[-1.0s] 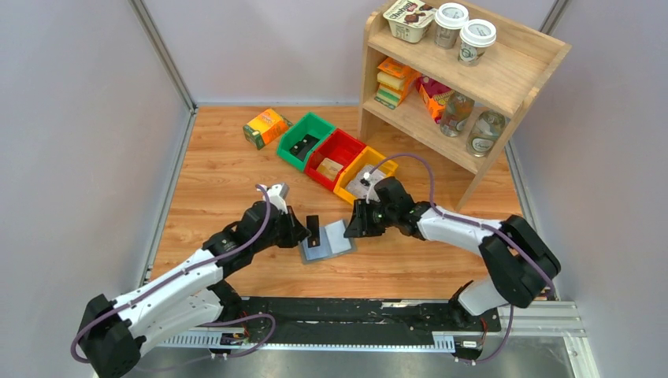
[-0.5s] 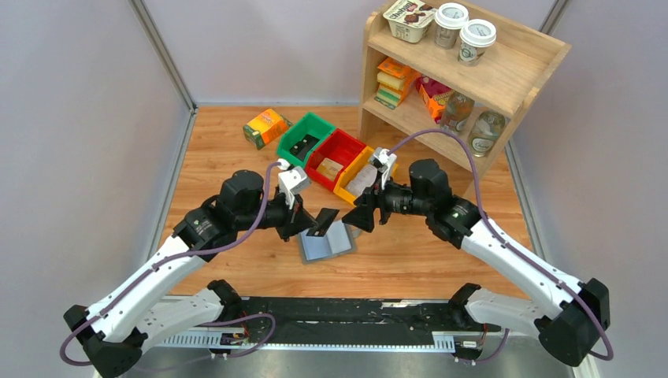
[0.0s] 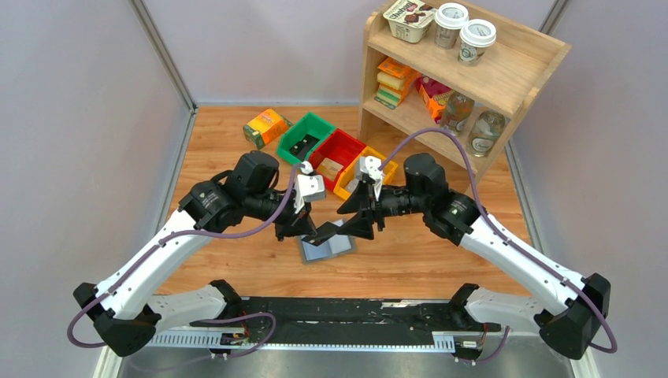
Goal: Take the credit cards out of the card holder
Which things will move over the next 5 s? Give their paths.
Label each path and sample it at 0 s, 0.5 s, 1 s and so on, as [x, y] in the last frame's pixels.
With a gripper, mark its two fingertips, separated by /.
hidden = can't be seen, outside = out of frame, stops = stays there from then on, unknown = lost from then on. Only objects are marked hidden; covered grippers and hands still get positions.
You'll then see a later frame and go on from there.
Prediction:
black credit card: [323, 234] [322, 234] [317, 200] [309, 156] [303, 150] stops
robot's left gripper: [317, 233]/[317, 233] [315, 235]/[315, 235] [268, 183]/[289, 204] [187, 171]/[220, 167] [178, 176]/[211, 168] [177, 176]/[210, 167] [178, 176]/[210, 168] [176, 176]/[209, 168] [173, 177]/[206, 168] [162, 190]/[195, 179] [164, 212]/[195, 202]
robot's right gripper: [337, 230]/[337, 212] [327, 231]/[327, 229] [323, 208]/[323, 208] [312, 154]/[312, 154] [306, 145]/[306, 145] [301, 143]/[301, 143] [300, 141]/[305, 143] [305, 127]/[327, 132] [368, 140]/[402, 142] [449, 169]/[487, 171] [488, 196]/[527, 204]

